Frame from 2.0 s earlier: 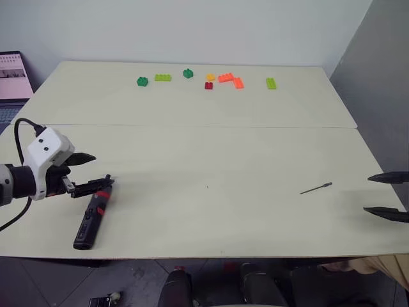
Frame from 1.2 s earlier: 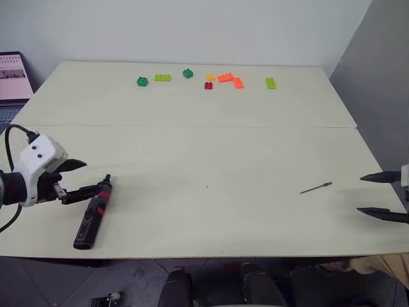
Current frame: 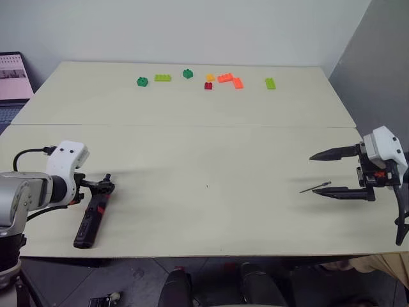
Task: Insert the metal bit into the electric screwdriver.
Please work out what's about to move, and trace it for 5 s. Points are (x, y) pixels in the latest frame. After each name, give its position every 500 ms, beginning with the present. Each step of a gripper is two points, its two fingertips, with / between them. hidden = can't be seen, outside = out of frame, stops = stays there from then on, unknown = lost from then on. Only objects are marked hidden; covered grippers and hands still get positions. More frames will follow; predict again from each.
black and red electric screwdriver: (94, 214) (94, 214) (94, 214) (94, 214) (94, 214) (94, 214) (98, 212) (109, 198) (175, 164) (237, 140) (234, 147)
left gripper: (100, 186)/(115, 186) (101, 185)/(115, 186) (103, 183)/(117, 185) (107, 179)/(125, 183) (109, 177)/(127, 180) (110, 178)/(130, 183) (105, 181)/(118, 184) (116, 168)/(129, 171) (181, 138)/(194, 142) (243, 116)/(255, 122) (237, 125)/(249, 132)
right gripper: (309, 159)/(312, 190) (300, 149)/(304, 184) (291, 143)/(297, 179) (289, 147)/(295, 183) (288, 152)/(295, 187) (288, 152)/(295, 187) (288, 152)/(295, 187) (288, 152)/(294, 187) (296, 144)/(294, 177) (304, 129)/(291, 159) (295, 129)/(281, 157)

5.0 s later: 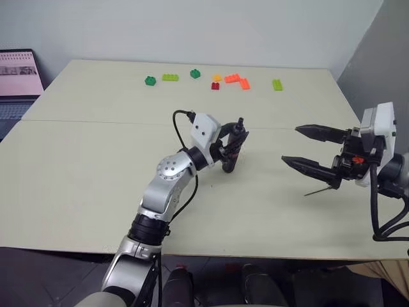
black and red electric screwdriver: (234, 147) (231, 147) (242, 147) (239, 151) (237, 150) (237, 151) (234, 149) (228, 144) (223, 143) (220, 141) (218, 140)
thin metal bit: (323, 190) (323, 190) (323, 190) (323, 190) (323, 190) (322, 190) (312, 175) (287, 134) (265, 92) (246, 81) (238, 71)
left gripper: (237, 125)/(249, 132) (233, 125)/(245, 132) (245, 125)/(257, 133) (243, 129)/(255, 138) (242, 129)/(252, 136) (241, 129)/(252, 136) (238, 127)/(249, 135) (232, 122)/(244, 129) (225, 120)/(238, 127) (221, 119)/(235, 125) (220, 119)/(234, 124)
right gripper: (295, 129)/(281, 157) (293, 129)/(280, 157) (323, 158)/(319, 187) (319, 171)/(327, 196) (318, 177)/(329, 201) (319, 182)/(326, 196) (314, 172)/(314, 176) (287, 138)/(287, 141) (263, 102)/(262, 104) (244, 90)/(242, 93) (236, 82)/(234, 84)

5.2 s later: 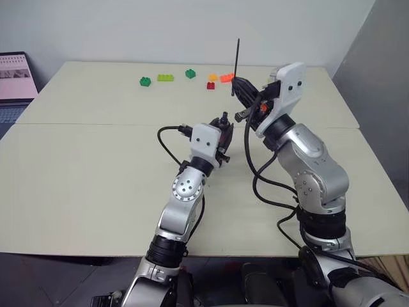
thin metal bit: (236, 68) (234, 77) (232, 82) (232, 81) (230, 86) (230, 87) (229, 87) (230, 86) (230, 87) (229, 91) (229, 94)
right gripper: (234, 79)/(232, 81) (232, 87)/(230, 89) (230, 91)/(228, 93) (230, 90)/(228, 92) (229, 95)/(226, 96) (229, 95)/(226, 97) (227, 95)/(225, 96) (228, 94)/(225, 95) (229, 95)/(226, 97) (228, 99)/(225, 101) (229, 102)/(221, 105)

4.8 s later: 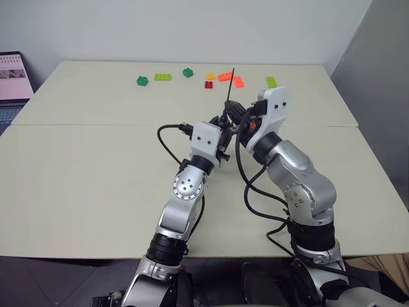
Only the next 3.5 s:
black and red electric screwdriver: (218, 139) (218, 139) (218, 139) (210, 116) (209, 141) (214, 148) stops
thin metal bit: (229, 94) (229, 93) (229, 93) (238, 77) (252, 144) (254, 159) stops
left gripper: (219, 116)/(233, 122) (219, 116)/(233, 122) (219, 116)/(233, 122) (217, 95)/(229, 105) (229, 136)/(229, 149) (231, 146)/(233, 161) (202, 140)/(206, 164) (165, 137)/(170, 163)
right gripper: (228, 101)/(225, 103) (230, 103)/(214, 108) (253, 95)/(226, 105) (282, 111)/(261, 135) (310, 129)/(297, 167) (311, 145)/(299, 181) (313, 145)/(302, 182) (316, 144)/(305, 180)

